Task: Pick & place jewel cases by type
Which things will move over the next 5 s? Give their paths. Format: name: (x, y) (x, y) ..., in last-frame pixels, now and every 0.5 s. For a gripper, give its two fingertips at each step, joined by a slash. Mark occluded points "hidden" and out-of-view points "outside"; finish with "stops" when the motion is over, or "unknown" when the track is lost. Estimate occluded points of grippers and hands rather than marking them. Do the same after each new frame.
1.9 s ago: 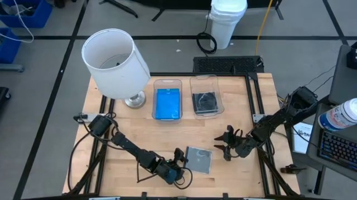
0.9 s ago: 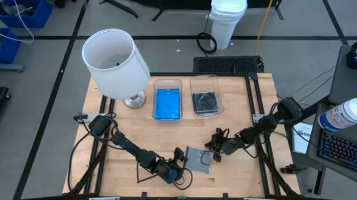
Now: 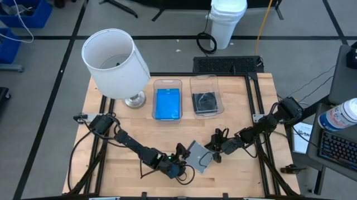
black jewel case with clear lid: (199, 157) (200, 158) (201, 157) (201, 155) (201, 152) (199, 151) (196, 150) (194, 151) (191, 152) (188, 153) (186, 153)
robot's left gripper: (192, 151)/(188, 161) (195, 152)/(190, 160) (199, 153)/(194, 161) (201, 150)/(197, 159) (203, 138)/(201, 147) (204, 137)/(203, 147) (205, 139)/(203, 149) (204, 138)/(202, 149) (198, 136)/(195, 147) (183, 159)/(177, 169) (183, 158)/(177, 168)
robot's right gripper: (206, 149)/(206, 149) (206, 149)/(206, 149) (205, 149)/(205, 149) (205, 150)/(205, 150) (205, 152)/(205, 152) (204, 151)/(204, 151) (201, 147)/(201, 147) (199, 147)/(199, 147) (199, 147)/(199, 147) (195, 144)/(195, 144) (191, 138)/(191, 138)

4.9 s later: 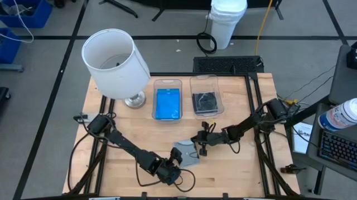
black jewel case with clear lid: (186, 153) (187, 153) (188, 154) (194, 156) (198, 159) (200, 162) (200, 162) (200, 162) (200, 162) (200, 160) (200, 159)
robot's left gripper: (183, 159)/(177, 170) (184, 155)/(179, 165) (185, 150)/(180, 159) (187, 145)/(184, 154) (187, 145)/(183, 154) (187, 149)/(183, 159) (192, 165)/(186, 176) (198, 166)/(192, 179) (199, 165)/(193, 178) (199, 163)/(193, 176) (199, 160)/(193, 174)
robot's right gripper: (191, 139)/(191, 139) (193, 138)/(193, 138) (195, 139)/(195, 139) (194, 142)/(194, 142) (196, 143)/(196, 143) (203, 145)/(203, 145) (206, 146)/(206, 146) (208, 146)/(208, 146) (218, 160)/(218, 160) (222, 171)/(222, 171) (220, 170)/(220, 170)

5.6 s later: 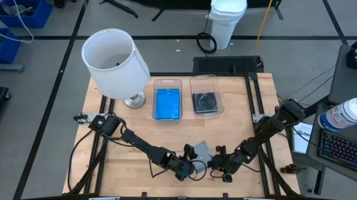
black jewel case with clear lid: (200, 157) (196, 152) (194, 149) (194, 149) (191, 149) (187, 147) stops
robot's left gripper: (199, 155)/(194, 169) (198, 155)/(193, 168) (198, 154)/(193, 168) (194, 154)/(191, 167) (187, 156)/(183, 170) (186, 155)/(183, 169) (186, 152)/(183, 167) (182, 149)/(180, 163) (178, 149)/(177, 163) (175, 148)/(175, 163) (180, 154)/(179, 169)
robot's right gripper: (212, 165)/(212, 165) (208, 158)/(208, 158) (206, 156)/(206, 156) (206, 156)/(206, 156) (200, 157)/(200, 157) (205, 155)/(205, 155) (211, 142)/(211, 142) (204, 147)/(204, 147) (204, 157)/(204, 157) (204, 150)/(204, 150) (196, 139)/(196, 139)

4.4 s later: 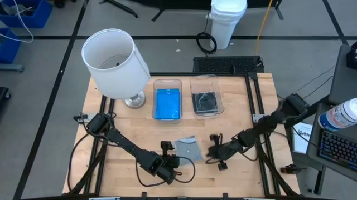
black jewel case with clear lid: (189, 150) (188, 150) (188, 150) (188, 150) (188, 151) (188, 152) (190, 152) (193, 155) (196, 158) (196, 153) (204, 158)
robot's left gripper: (176, 148)/(176, 163) (179, 151)/(179, 166) (182, 154)/(179, 169) (185, 153)/(183, 167) (184, 154)/(181, 168) (183, 155)/(180, 169) (184, 147)/(184, 160) (188, 147)/(188, 161) (192, 151)/(190, 165) (193, 146)/(193, 160) (194, 138)/(196, 151)
robot's right gripper: (206, 159)/(206, 159) (198, 139)/(198, 139) (195, 137)/(195, 137) (194, 137)/(194, 137) (193, 136)/(193, 136) (192, 138)/(192, 138) (193, 140)/(193, 140) (194, 146)/(194, 146) (195, 151)/(195, 151) stops

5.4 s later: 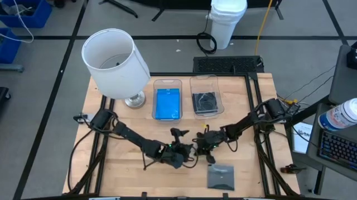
black jewel case with clear lid: (221, 177) (221, 177) (221, 177) (219, 176) (209, 173) (199, 169) (197, 165) (201, 162) (201, 162) (201, 164) (202, 167)
robot's left gripper: (190, 130)/(194, 143) (190, 145)/(190, 161) (190, 156)/(186, 172) (188, 158)/(183, 173) (188, 158)/(183, 173) (188, 161)/(183, 175) (192, 159)/(188, 173) (193, 157)/(189, 171) (194, 153)/(190, 167) (194, 155)/(190, 169) (193, 157)/(189, 171)
robot's right gripper: (195, 155)/(195, 155) (212, 152)/(212, 152) (238, 173)/(238, 173) (234, 172)/(234, 172) (209, 159)/(209, 159) (197, 152)/(197, 152) (193, 150)/(193, 150) (198, 147)/(198, 147) (211, 147)/(211, 146) (222, 152)/(222, 152) (213, 155)/(213, 155)

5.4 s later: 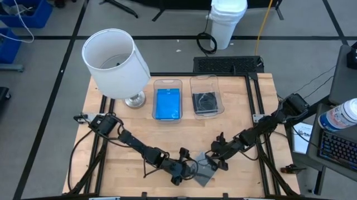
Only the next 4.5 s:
black jewel case with clear lid: (202, 169) (210, 168) (217, 166) (224, 166) (225, 166) (225, 166) (215, 175) (215, 177) (219, 173) (219, 172)
robot's left gripper: (193, 158)/(189, 172) (193, 159)/(189, 173) (194, 159)/(192, 174) (196, 153)/(196, 168) (194, 155)/(194, 170) (193, 157)/(191, 172) (192, 159)/(189, 173) (189, 161)/(185, 176) stops
robot's right gripper: (211, 159)/(211, 159) (208, 162)/(208, 162) (204, 164)/(204, 164) (203, 165)/(203, 165) (215, 181)/(215, 181) (211, 188)/(210, 179) (202, 197)/(203, 187) outside/(202, 195) outside/(202, 191) outside

